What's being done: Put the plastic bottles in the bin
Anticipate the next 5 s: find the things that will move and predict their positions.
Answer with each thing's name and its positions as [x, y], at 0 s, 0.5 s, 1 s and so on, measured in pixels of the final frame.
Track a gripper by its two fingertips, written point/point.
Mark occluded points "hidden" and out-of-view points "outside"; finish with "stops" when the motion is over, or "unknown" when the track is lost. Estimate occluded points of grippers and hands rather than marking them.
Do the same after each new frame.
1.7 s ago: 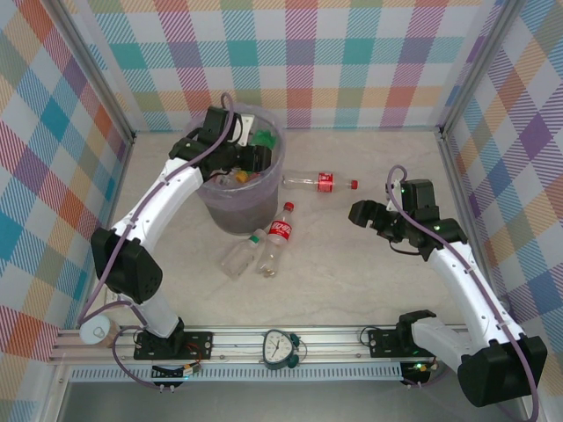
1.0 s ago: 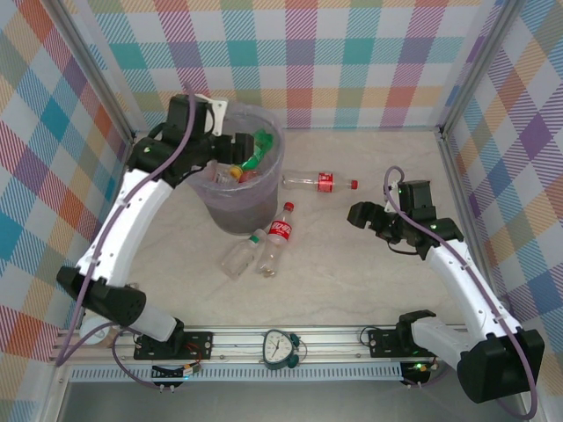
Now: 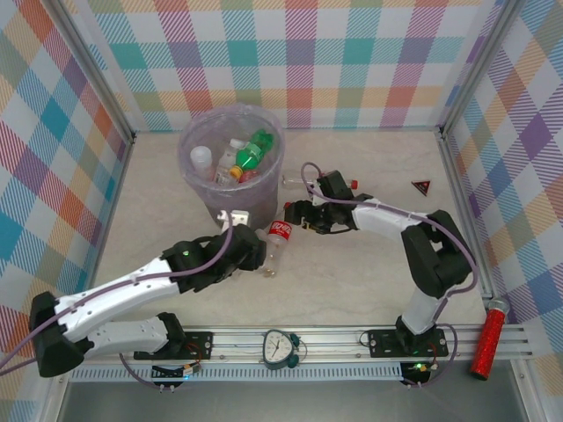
cola bottle with wide red label: [276, 241] [277, 240] [285, 241] [291, 242] [294, 244] [294, 239] [288, 205] [249, 134] [226, 136] [225, 148] [224, 151]
robot's left gripper: [234, 242]/[259, 245] [249, 241]/[272, 242] [258, 244]/[285, 246] [277, 239]/[300, 241] [285, 238]/[304, 241] [286, 238]/[302, 240] [288, 195]/[306, 197] [228, 126]/[247, 124] [207, 125]/[224, 124] [213, 147]/[238, 150] [216, 120]/[235, 122]
robot's right gripper: [286, 219]/[303, 226] [274, 220]/[288, 225] [285, 222]/[297, 226] [293, 227]/[305, 230] [294, 227]/[306, 229] [302, 214]/[321, 217] [343, 197]/[364, 205] [345, 209]/[366, 217] [350, 211]/[372, 218] stops

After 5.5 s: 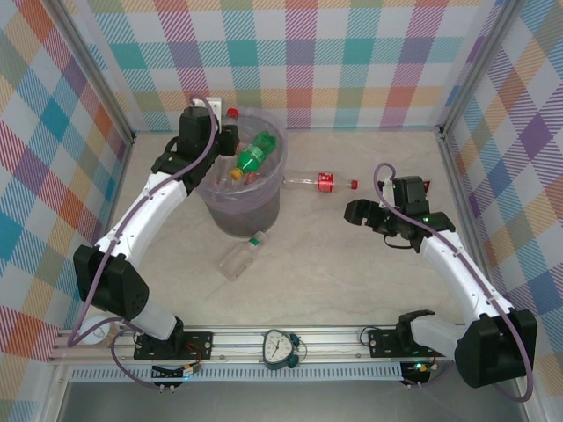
cola bottle with narrow red label: [318, 182] [318, 182] [318, 182] [318, 182] [313, 188] [310, 192] [307, 196] [305, 198] [304, 199] [304, 199] [324, 185]
robot's left gripper: [221, 131]/[232, 131] [215, 135]/[238, 137] [171, 152]/[205, 152] [179, 235]/[205, 229] [188, 222]/[213, 216] [208, 206]/[231, 201] [224, 188]/[247, 183] [272, 159]/[294, 152] [248, 159]/[275, 153] [238, 161]/[266, 155] [247, 158]/[274, 151]
robot's right gripper: [348, 213]/[369, 220] [346, 209]/[369, 216] [332, 187]/[356, 180] [325, 184]/[343, 169] [322, 199]/[336, 185] [323, 208]/[334, 199] [333, 203]/[344, 196] [341, 194]/[354, 187] [311, 212]/[332, 198] [305, 215]/[319, 204] [329, 200]/[343, 192]

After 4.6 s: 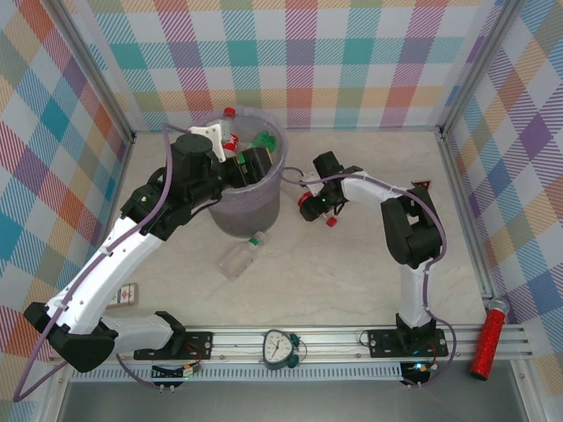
cola bottle with wide red label: [224, 151] [224, 151] [227, 153] [228, 154] [228, 154] hidden [230, 155] [230, 156] [218, 154] [210, 155] [210, 158]
cola bottle with narrow red label: [304, 199] [329, 182] [332, 182] [327, 181] [322, 166] [291, 132] [253, 106] [262, 129] [264, 145] [253, 147] [246, 144]
green bottle with yellow cap: [253, 155] [253, 155] hidden hidden hidden [260, 156] [260, 157] [261, 160] [250, 169] [243, 177] [243, 179]
robot's left gripper: [238, 161]/[266, 155] [254, 156]/[279, 149] [295, 158]/[319, 149] [312, 162]/[330, 156] [314, 143]/[325, 140] [273, 107]/[284, 102] [238, 81]/[252, 80] [256, 108]/[269, 110] [268, 115]/[280, 118] [251, 117]/[263, 119] [239, 119]/[252, 122]
robot's right gripper: [306, 214]/[320, 205] [332, 199]/[346, 191] [330, 201]/[343, 193] [324, 205]/[337, 196] [320, 199]/[342, 182] [339, 193]/[368, 177] [338, 201]/[367, 186] [339, 208]/[369, 195] stops

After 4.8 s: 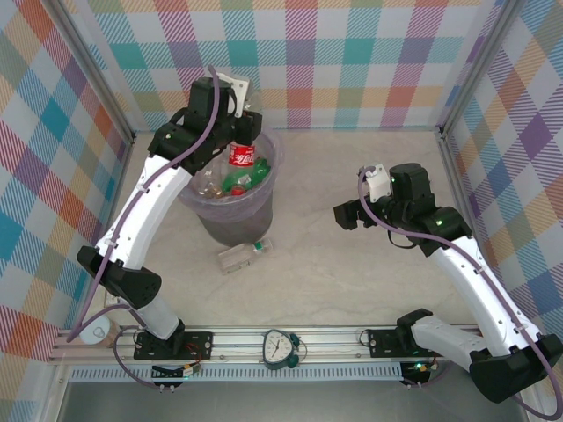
cola bottle with narrow red label: [244, 142] [250, 149] [253, 153] stops
clear bottle with green neck band: [244, 256] [244, 256] [245, 256] [245, 256] [245, 256] [245, 254] [245, 251] [246, 248] [251, 226] [270, 164] [269, 161]
robot's left gripper: [242, 116]/[254, 119] [246, 136]/[258, 138] [243, 137]/[272, 144] [218, 110]/[253, 115] [157, 159]/[187, 149] [167, 179]/[193, 167] [172, 180]/[195, 167] [160, 171]/[186, 157] [149, 163]/[175, 147] [227, 160]/[252, 152] [261, 158]/[280, 151]
robot's right gripper: [337, 208]/[366, 195] [337, 210]/[366, 197] [332, 215]/[358, 200] [301, 247]/[316, 224] [278, 270]/[284, 243] [262, 267]/[264, 240] [261, 266]/[261, 250] [264, 261]/[265, 249] [273, 244]/[276, 230] [276, 197]/[287, 188] [276, 193]/[287, 185]

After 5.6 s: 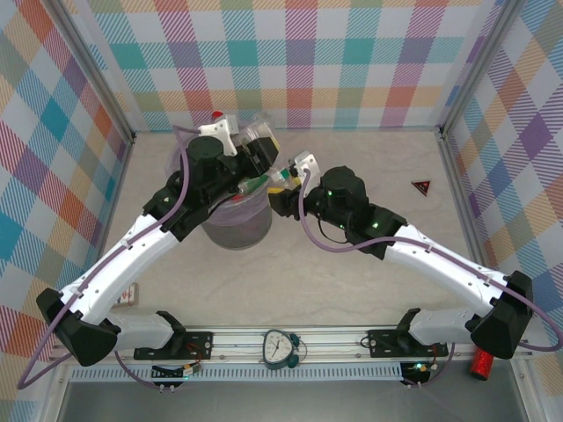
bin with purple liner: [228, 183] [230, 183] [230, 183] [230, 183] [230, 183] [230, 183] [226, 188] [223, 193] stops
cola bottle with wide red label: [209, 159] [209, 159] [209, 159] [209, 159] [209, 159] [209, 159] [205, 164] [201, 170] stops
cola bottle with narrow red label: [252, 155] [252, 155] [252, 155] [252, 155] [256, 156] [259, 156] [258, 164] [255, 170] stops
clear bottle with green neck band: [268, 156] [237, 134] [216, 136] [224, 156] [228, 158] [229, 158] [229, 164] [225, 171] stops
green bottle with yellow cap: [242, 183] [242, 183] [242, 183] [242, 183] [242, 183] [242, 183] [238, 189] [238, 195] stops
robot's left gripper: [259, 148]/[274, 143] [224, 123]/[241, 117] [207, 127]/[227, 126] [217, 141]/[236, 144] [213, 135]/[241, 139] [213, 128]/[233, 130] [217, 137]/[234, 139] [218, 149]/[238, 151] [199, 132]/[231, 134] [108, 186]/[145, 168] [124, 235]/[152, 214]
robot's right gripper: [269, 191]/[285, 178] [282, 189]/[311, 166] [314, 201]/[344, 185] [317, 204]/[347, 189] [314, 205]/[344, 189] [309, 203]/[339, 188] [303, 200]/[331, 185] [296, 188]/[325, 172] [299, 185]/[329, 169] [341, 164]/[374, 157] [362, 213]/[392, 212]

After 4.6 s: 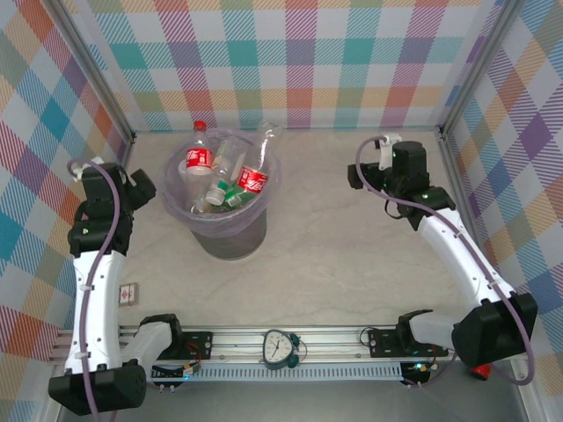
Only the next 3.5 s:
bin with purple liner: [222, 193] [222, 193] [222, 193] [223, 193] [224, 193] [238, 190] [245, 188] [253, 186]
cola bottle with wide red label: [199, 169] [199, 169] [199, 169] [201, 168] [201, 168] [216, 165] [224, 163] [232, 161]
cola bottle with narrow red label: [255, 170] [255, 170] [255, 170] [257, 168] [258, 168] [274, 164] [282, 161] [290, 158]
clear bottle with green neck band: [225, 170] [225, 170] [225, 170] [227, 169] [228, 169] [243, 166] [251, 164] [260, 161]
green bottle with yellow cap: [238, 195] [238, 195] [238, 195] [239, 194] [240, 194] [256, 191] [264, 188] [272, 186]
robot's left gripper: [103, 201]/[137, 180] [127, 236]/[155, 216] [143, 229]/[171, 214] [146, 219]/[175, 207] [146, 216]/[176, 205] [161, 212]/[191, 204] [172, 210]/[202, 205] [172, 209]/[202, 204]
robot's right gripper: [353, 169]/[386, 164] [362, 211]/[392, 211] [363, 204]/[393, 202] [365, 200]/[395, 198] [370, 205]/[399, 204] stops

